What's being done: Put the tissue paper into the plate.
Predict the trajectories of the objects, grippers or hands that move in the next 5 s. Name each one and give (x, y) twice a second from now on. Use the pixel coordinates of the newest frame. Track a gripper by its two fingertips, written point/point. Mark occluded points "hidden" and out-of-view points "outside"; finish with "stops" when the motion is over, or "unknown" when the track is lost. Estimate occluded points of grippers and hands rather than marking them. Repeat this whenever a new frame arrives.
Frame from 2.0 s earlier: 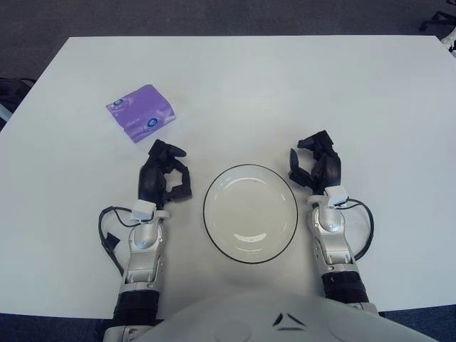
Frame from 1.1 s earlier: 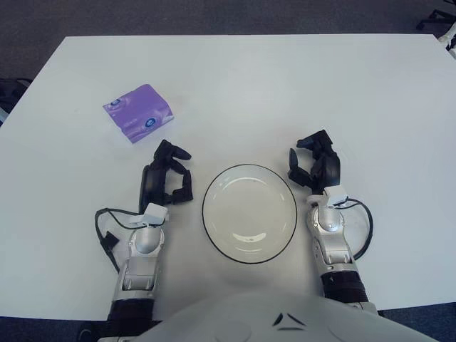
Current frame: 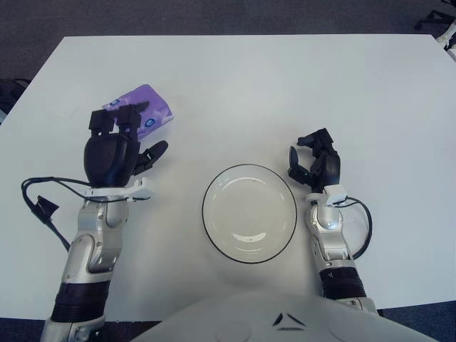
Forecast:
left gripper: (167, 142)/(149, 103) (168, 129)/(141, 77) (170, 115)/(134, 52) (173, 112)/(141, 55) (172, 118)/(145, 66) (172, 123)/(149, 76) (172, 124)/(150, 79) (172, 124)/(147, 77) (172, 119)/(145, 75) (166, 121)/(147, 81) (163, 119)/(152, 85)

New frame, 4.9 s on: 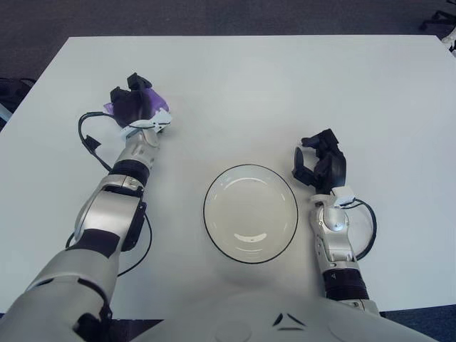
purple tissue pack: (138, 110) (139, 110) (141, 106) (149, 104) (166, 106) (196, 102) (220, 106) (245, 135) (247, 171) (247, 178) (250, 188)
left gripper: (163, 119)/(151, 85) (163, 117)/(154, 87) (160, 105)/(144, 80) (162, 98)/(142, 76) (174, 102)/(155, 79) (202, 114)/(190, 79) (226, 131)/(224, 87) (243, 160)/(258, 119) (242, 195)/(269, 171) (240, 205)/(272, 192) (242, 215)/(276, 197)

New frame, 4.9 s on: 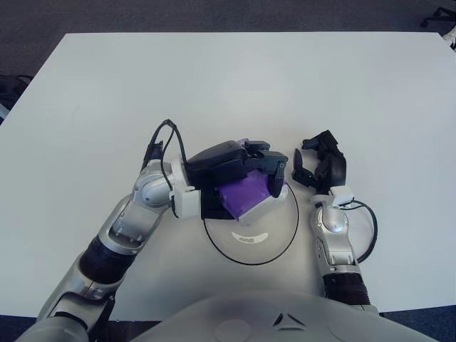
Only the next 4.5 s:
purple tissue pack: (249, 185) (253, 197) (256, 207) (262, 228) (263, 239) stops
left gripper: (241, 212)/(275, 197) (247, 225)/(281, 197) (249, 215)/(299, 164) (247, 210)/(303, 148) (244, 207)/(298, 145) (230, 170)/(265, 121) (203, 122)/(212, 93) (170, 120)/(166, 108) (159, 129)/(155, 118) (154, 143)/(160, 130)

